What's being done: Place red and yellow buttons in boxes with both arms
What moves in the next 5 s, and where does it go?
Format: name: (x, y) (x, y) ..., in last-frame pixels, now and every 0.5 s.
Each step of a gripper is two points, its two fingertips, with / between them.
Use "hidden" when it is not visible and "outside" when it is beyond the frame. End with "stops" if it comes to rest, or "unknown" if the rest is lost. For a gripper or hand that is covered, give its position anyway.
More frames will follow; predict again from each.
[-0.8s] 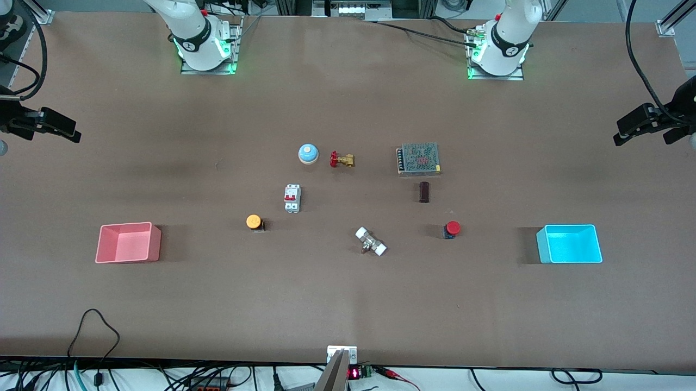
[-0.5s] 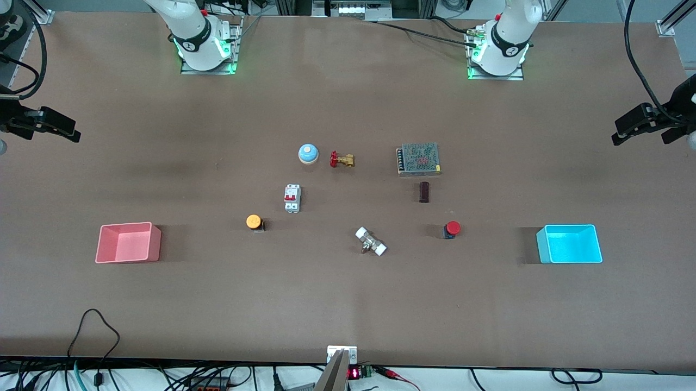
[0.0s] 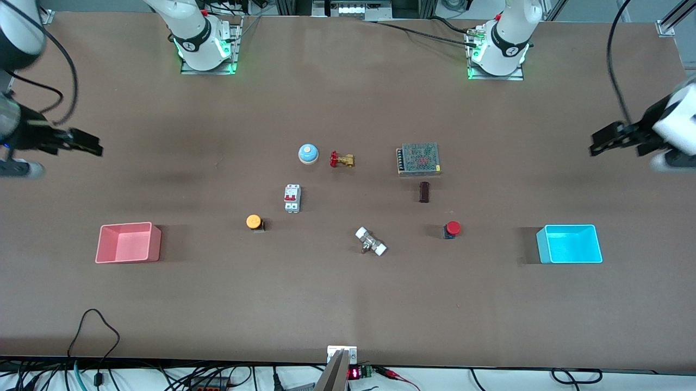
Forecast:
yellow push button: (256, 223) (256, 223) (256, 223) (256, 223) (256, 223) (256, 223) (256, 223) (256, 223) (207, 229) (144, 231) (124, 234)
red push button: (451, 229) (451, 229) (451, 229) (451, 229) (451, 229) (459, 231) (474, 235) (490, 239) (537, 240) (572, 239) (577, 239)
robot's left gripper: (592, 152)/(636, 152) (531, 197)/(567, 195) (475, 225)/(507, 220) (446, 234)/(475, 228) (440, 230)/(466, 225) (445, 230)/(460, 227) (449, 232)/(462, 230) (483, 241)/(497, 237) (535, 240)/(549, 238) (574, 238)/(589, 237) (570, 240)/(584, 240)
robot's right gripper: (58, 151)/(99, 153) (141, 193)/(177, 190) (209, 211)/(242, 208) (231, 223)/(262, 221) (239, 228)/(268, 227) (239, 226)/(268, 225) (241, 224)/(266, 223) (246, 225)/(259, 225) (207, 232)/(221, 232) (125, 234)/(139, 233) (118, 241)/(132, 240)

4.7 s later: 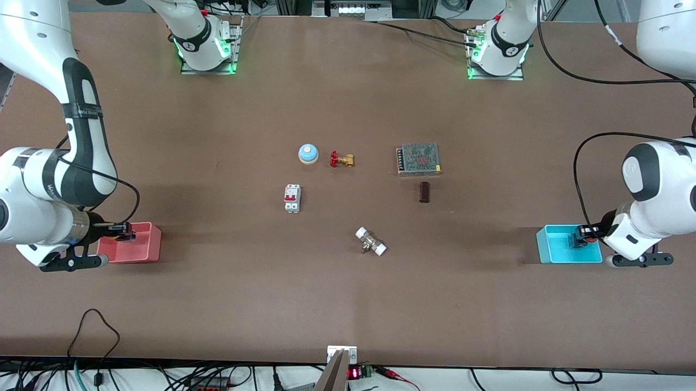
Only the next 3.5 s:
robot's left gripper: (578, 237)/(593, 236) (565, 241)/(579, 240) (563, 245)/(585, 243) (570, 253)/(600, 252) (564, 236)/(599, 234) (583, 198)/(626, 195) (601, 173)/(647, 171) (602, 161)/(649, 160)
robot's right gripper: (114, 234)/(128, 233) (121, 244)/(135, 243) (120, 244)/(134, 243) (120, 244)/(135, 243) (101, 247)/(134, 245) (74, 230)/(110, 229) (39, 175)/(79, 172) (28, 147)/(70, 149)

